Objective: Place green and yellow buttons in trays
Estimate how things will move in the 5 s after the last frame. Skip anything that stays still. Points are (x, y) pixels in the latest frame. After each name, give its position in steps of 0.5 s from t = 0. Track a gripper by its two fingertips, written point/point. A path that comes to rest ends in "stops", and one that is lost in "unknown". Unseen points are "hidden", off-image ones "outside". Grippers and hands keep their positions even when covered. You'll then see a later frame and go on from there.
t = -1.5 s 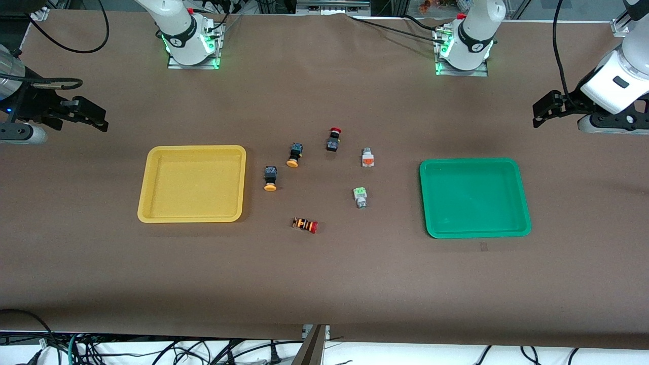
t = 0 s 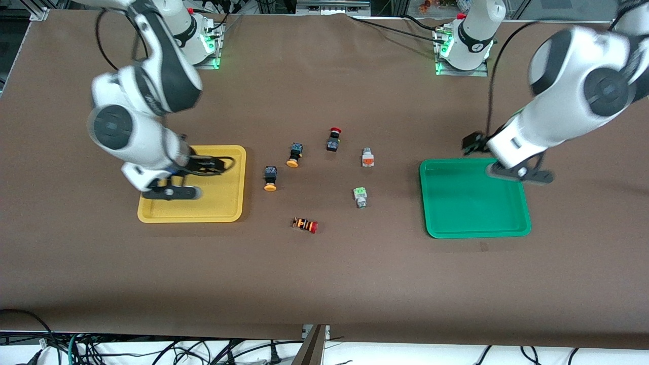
yellow push button with black body: (270, 178) (270, 178) (270, 178) (250, 179) (214, 180) (184, 179) (173, 178) (173, 178) (173, 178) (173, 178) hidden
yellow push button with black body: (294, 155) (294, 155) (294, 155) (294, 155) (294, 155) (294, 155) (294, 155) (294, 155) (294, 155) (268, 166) (213, 176)
green button with white body: (360, 197) (360, 197) (360, 197) hidden hidden hidden hidden (457, 200) stops
robot's left gripper: (469, 150)/(504, 156) (383, 184)/(412, 184) (345, 193)/(372, 190) (343, 196)/(365, 193) (362, 201)/(374, 200) (433, 196)/(446, 198) (451, 197)/(465, 200) (406, 175)/(435, 180) (362, 160)/(389, 162) (353, 156)/(375, 158) (362, 157)/(371, 157)
robot's right gripper: (186, 172)/(218, 172) (244, 177)/(271, 180) (259, 177)/(283, 180) (259, 180)/(270, 181) (187, 181)/(199, 181) (165, 177)/(176, 177) (183, 183)/(210, 182) (264, 156)/(290, 161) (288, 151)/(305, 155) (278, 160)/(290, 162) (193, 178)/(206, 177)

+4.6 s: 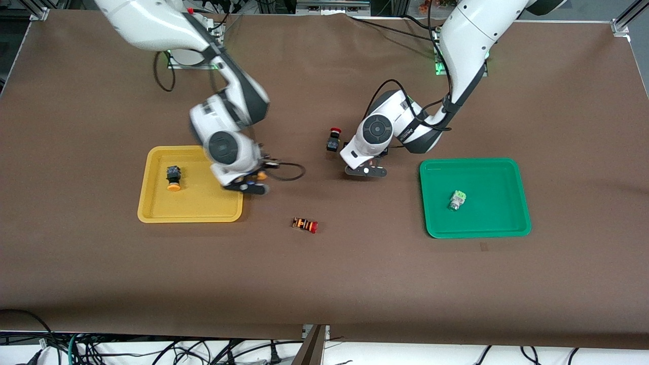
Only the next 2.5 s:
yellow push button with black body: (261, 169) (201, 178) stops
robot's left gripper: (353, 153)/(371, 155) (375, 159)/(384, 160) (459, 185)/(469, 187) (488, 189)/(509, 195) (510, 158)/(552, 167) (537, 130)/(581, 135)
robot's right gripper: (257, 164)/(270, 165) (194, 176)/(208, 175) (147, 177)/(179, 177) (96, 137)/(136, 137) (79, 127)/(120, 128) (80, 128)/(121, 130)

